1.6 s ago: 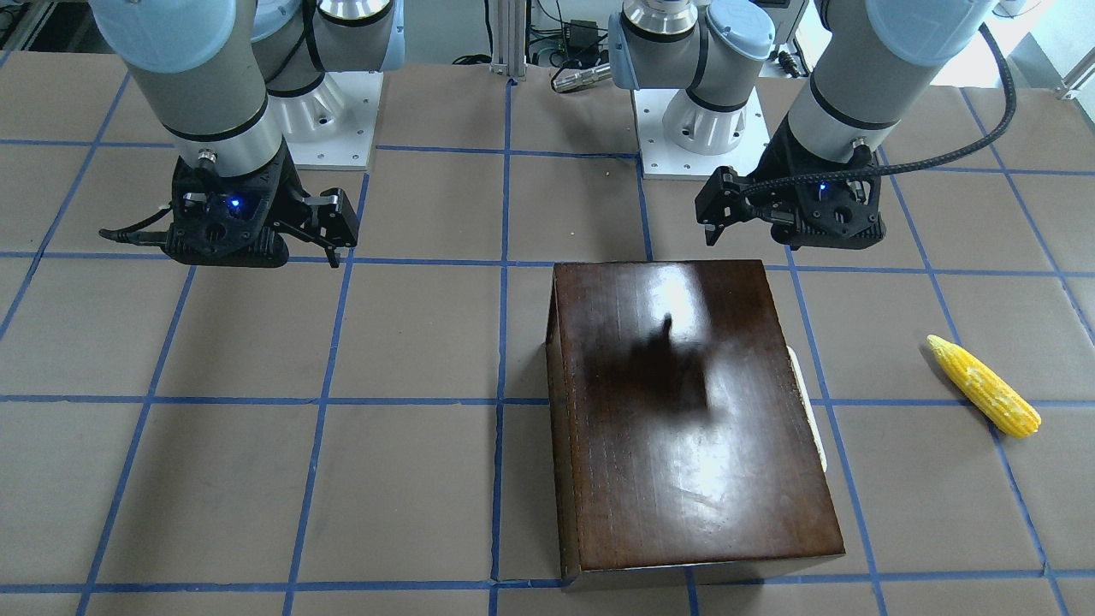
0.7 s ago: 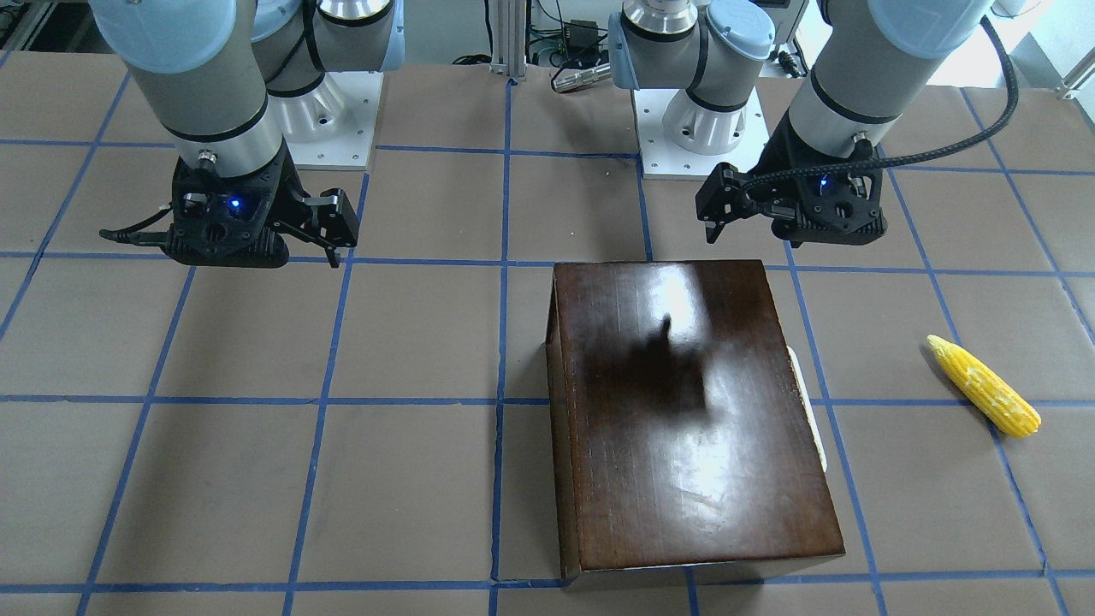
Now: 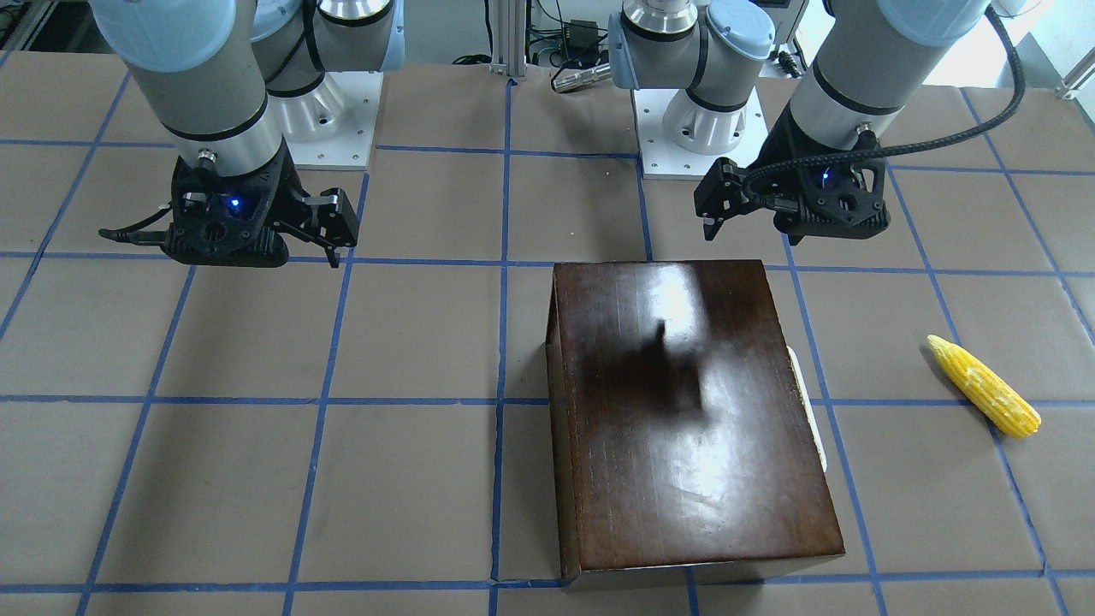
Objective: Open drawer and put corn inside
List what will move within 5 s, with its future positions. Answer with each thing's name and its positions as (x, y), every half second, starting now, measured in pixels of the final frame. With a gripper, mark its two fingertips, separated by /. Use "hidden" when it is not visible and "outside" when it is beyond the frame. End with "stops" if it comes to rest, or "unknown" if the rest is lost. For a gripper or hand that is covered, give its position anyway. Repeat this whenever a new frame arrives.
robot's left gripper: (783, 241)/(707, 237) (785, 244)/(710, 242) (791, 252)/(715, 252) (836, 261)/(760, 264) (908, 287)/(836, 287) (931, 333)/(864, 334) (899, 373)/(839, 372) (871, 392)/(816, 389) (853, 407)/(801, 404) (837, 415)/(788, 410) (834, 421)/(785, 415)

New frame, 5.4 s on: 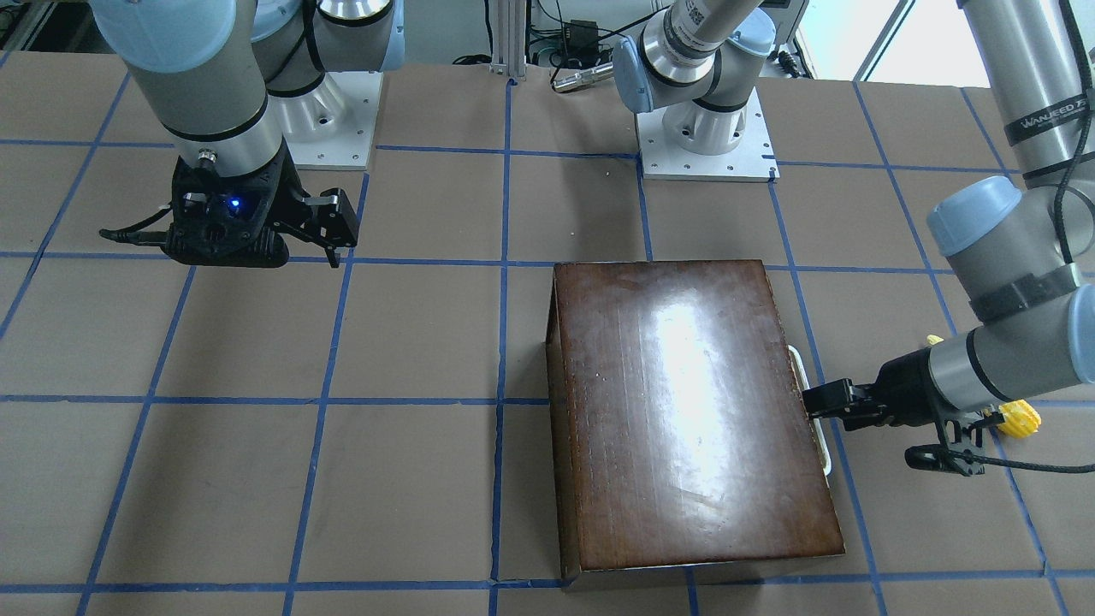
wooden drawer with white handle: (705, 412) (714, 412) (724, 412) (733, 412) (748, 412) (764, 412) (776, 412) (782, 412) (791, 412) (797, 412) (800, 412)
robot's left gripper: (838, 424)/(789, 417) (852, 422)/(801, 414) (867, 426)/(814, 417) (878, 426)/(825, 417) (889, 425)/(837, 415) (909, 421)/(857, 412) (918, 422)/(866, 412) (923, 422)/(871, 411) (936, 420)/(884, 408) (946, 417)/(894, 406) (970, 406)/(917, 395)

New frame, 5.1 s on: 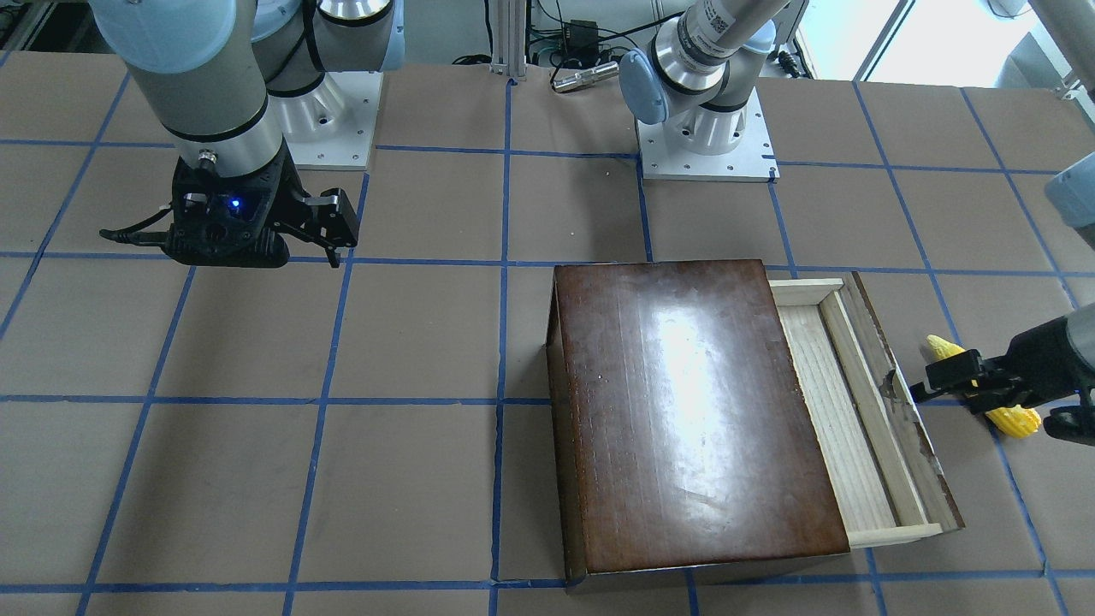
yellow corn cob: (985, 387) (985, 387) (985, 387) (985, 387) (985, 387) (985, 387) (992, 387) (1012, 387) (1042, 369) (1047, 355) (981, 352)
robot's left gripper: (981, 402)/(927, 392) (1060, 376)/(1008, 375) (1068, 363)/(1022, 374) (1043, 370)/(1002, 388) (1025, 381)/(985, 400) (1008, 383)/(970, 404) (995, 390)/(972, 403) (1013, 394)/(1001, 400) (1068, 377)/(1055, 383) (1076, 370)/(1060, 375) (1020, 357)/(999, 360)

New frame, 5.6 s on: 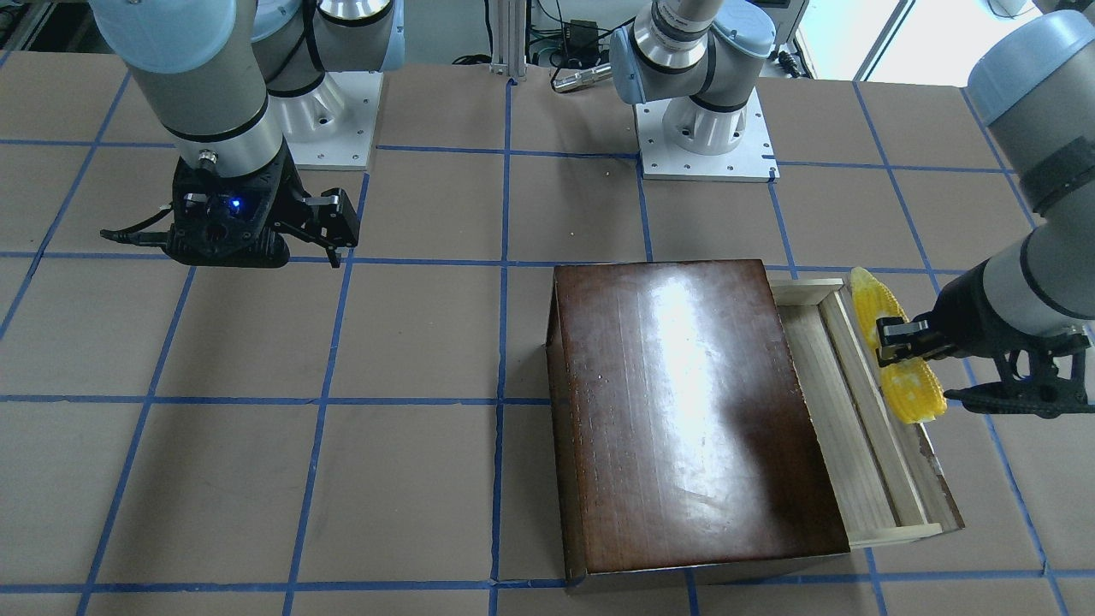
yellow corn cob: (896, 347) (876, 378) (855, 408) (844, 425) stops
robot's left gripper: (903, 359)/(882, 359) (872, 378)/(852, 378) (856, 420)/(837, 420) (836, 438)/(818, 437) (842, 428)/(800, 427) (871, 413)/(801, 410) (890, 384)/(816, 382) (872, 336)/(794, 335) (803, 304)/(724, 298) (785, 270)/(706, 265) (786, 253)/(708, 251)

